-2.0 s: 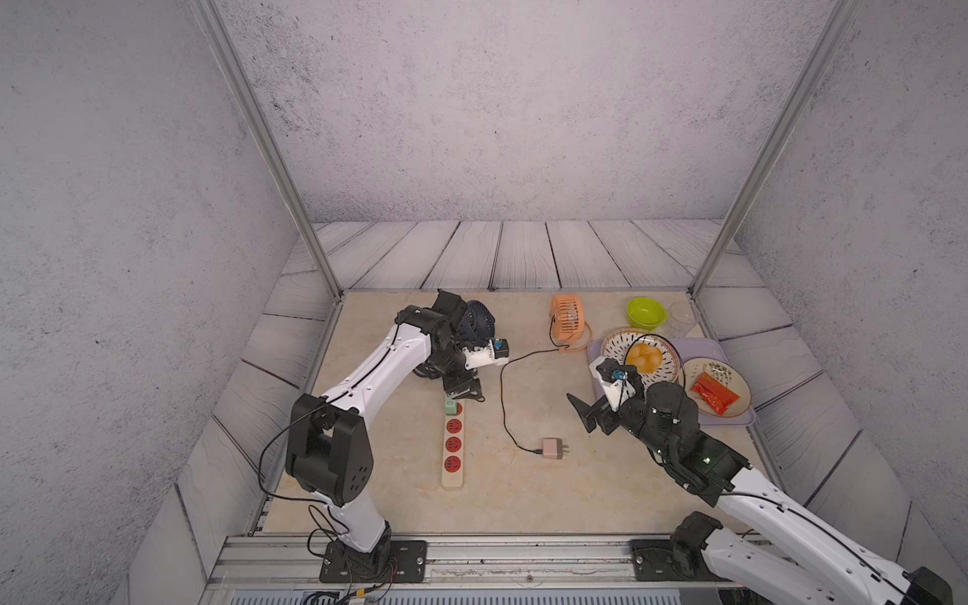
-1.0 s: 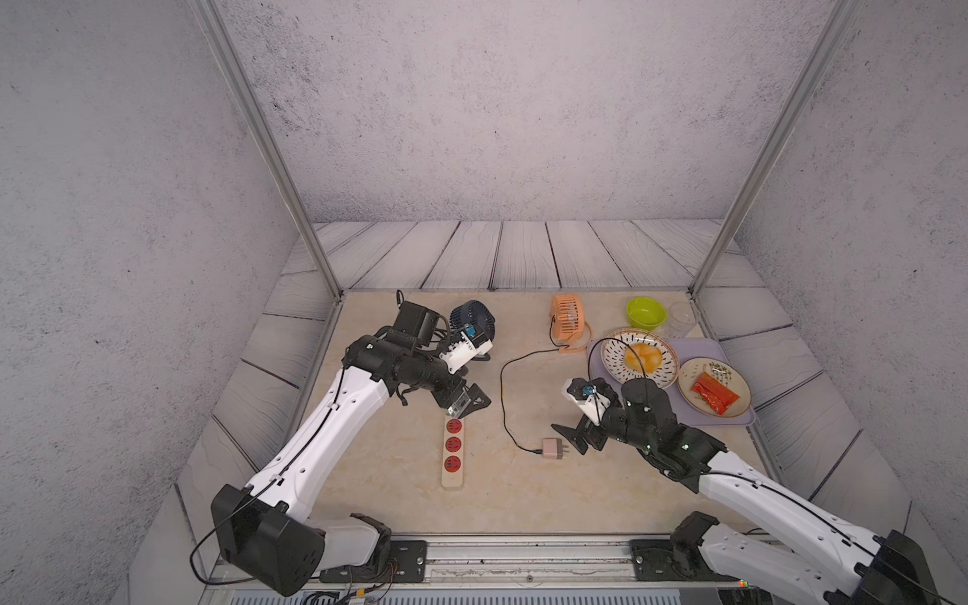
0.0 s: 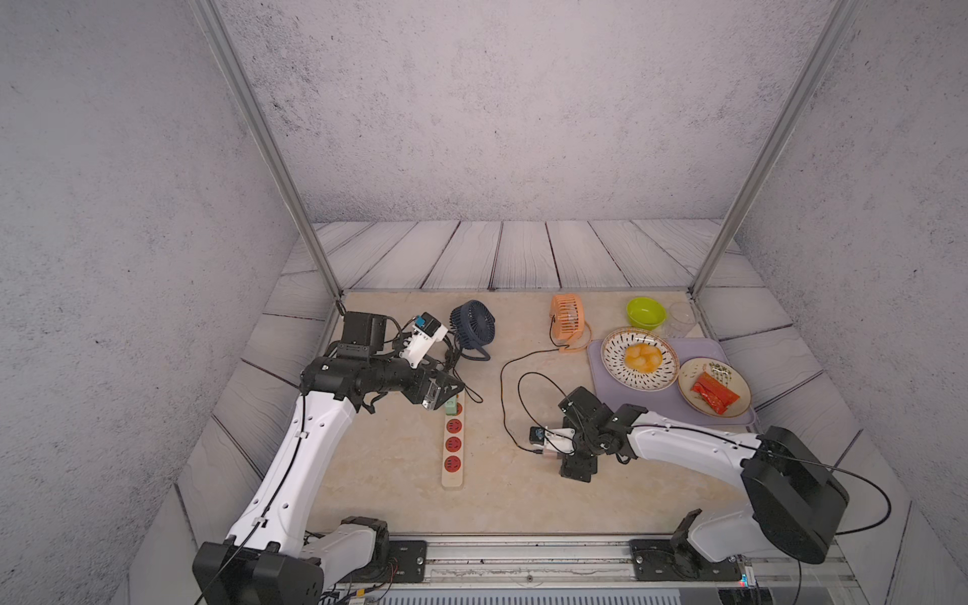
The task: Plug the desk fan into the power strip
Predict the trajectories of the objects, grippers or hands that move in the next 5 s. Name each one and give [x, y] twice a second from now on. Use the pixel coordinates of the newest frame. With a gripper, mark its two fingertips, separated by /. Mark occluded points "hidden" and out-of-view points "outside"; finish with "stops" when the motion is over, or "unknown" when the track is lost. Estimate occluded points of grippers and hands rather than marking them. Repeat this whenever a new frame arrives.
pink plug adapter: [554, 448] [552, 449] [550, 451] [549, 453] [548, 454] [548, 455] [544, 442] [544, 422] [542, 417] [537, 413] [535, 411]
robot's left gripper: [436, 364]/[462, 385] [435, 363]/[462, 384] [436, 362]/[462, 383] [436, 361]/[462, 383] [434, 362]/[461, 383] [437, 364]/[462, 385] [446, 358]/[465, 390] [480, 349]/[488, 393] [503, 360]/[506, 406] [517, 372]/[516, 419] [521, 379]/[518, 424]
robot's right gripper: [562, 474]/[564, 438] [560, 465]/[561, 441] [555, 466]/[556, 433] [556, 465]/[554, 446] [555, 468]/[553, 443] [555, 466]/[554, 447] [550, 452]/[550, 432] [547, 436]/[550, 415] [544, 429]/[549, 408] [537, 429]/[542, 407] [534, 428]/[539, 407]

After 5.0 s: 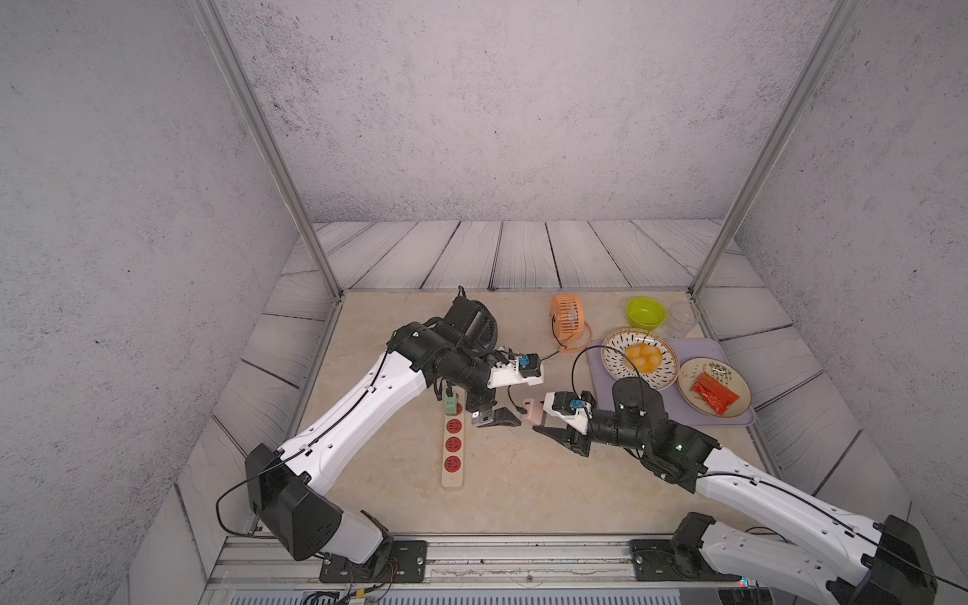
pink plug adapter: [535, 411] [535, 405] [538, 403] [540, 404] [538, 402] [534, 402] [521, 404] [502, 419] [490, 432] [489, 431] [478, 433]
orange desk fan: [569, 322] [569, 322] [569, 322] [569, 322] [569, 322] [569, 322] [569, 322] [568, 324] [564, 327] [561, 328] [561, 340]
robot's left gripper: [521, 379]/[518, 424] [527, 386]/[523, 423] [531, 385]/[526, 421] [535, 388]/[528, 423] [537, 389]/[532, 417] [537, 392]/[533, 413] [514, 393]/[512, 415] [500, 408]/[499, 429] [488, 421]/[487, 443] [485, 420]/[485, 442] [475, 421]/[475, 443]
robot's right gripper: [534, 428]/[539, 407] [532, 423]/[539, 402] [533, 416]/[541, 396] [535, 416]/[543, 395] [532, 418]/[539, 397] [533, 416]/[540, 395] [550, 420]/[570, 388] [574, 344]/[610, 338] [548, 314]/[582, 311] [542, 323]/[571, 319] [546, 337]/[569, 333]

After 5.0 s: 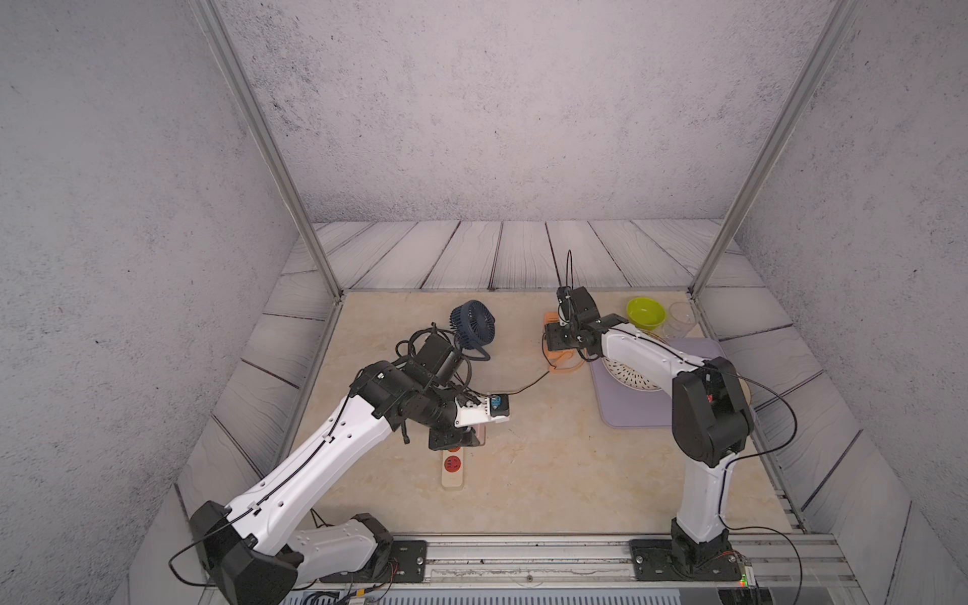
pink plug adapter: [478, 433] [455, 445] [454, 448] [451, 440] stops
orange desk fan: [561, 340] [544, 355] stops
robot's left gripper: [475, 421]/[475, 443] [450, 434]/[451, 455] [446, 439]/[447, 459] [447, 428]/[448, 446] stops
robot's right gripper: [546, 337]/[569, 333] [532, 353]/[557, 350] [532, 346]/[569, 341] [568, 361]/[607, 353] [594, 384]/[634, 372] stops

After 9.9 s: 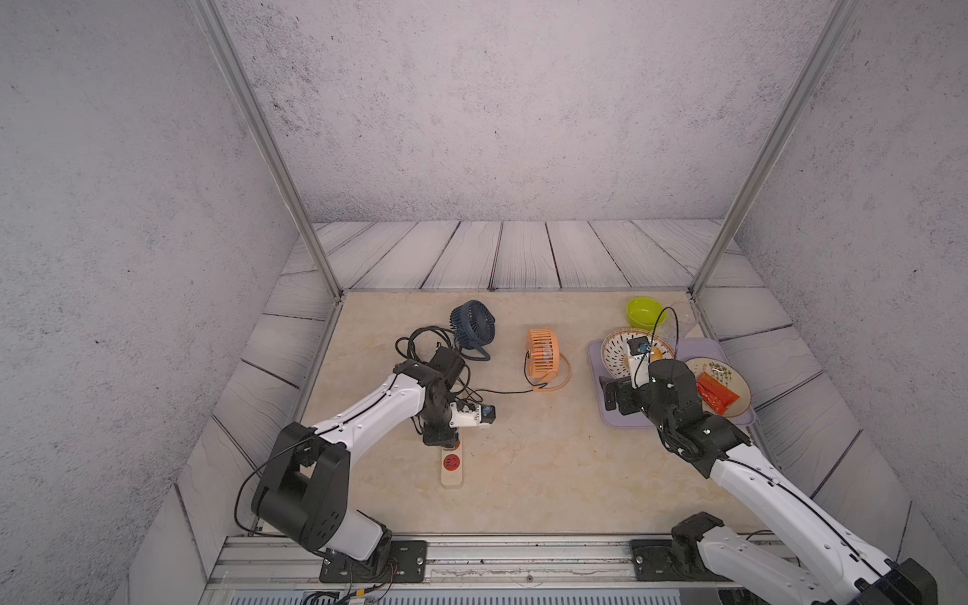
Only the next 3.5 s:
robot's left gripper: [451, 429]/[451, 446] [450, 429]/[450, 446] [449, 424]/[449, 448] [451, 388]/[456, 426] [409, 362]/[438, 390] [379, 371]/[417, 378] [382, 372]/[420, 376] [373, 368]/[411, 367]
robot's right gripper: [601, 378]/[642, 369] [602, 378]/[643, 369] [602, 377]/[643, 368] [603, 378]/[643, 369] [608, 371]/[650, 365] [616, 375]/[658, 370] [633, 379]/[675, 381] [639, 374]/[679, 379]

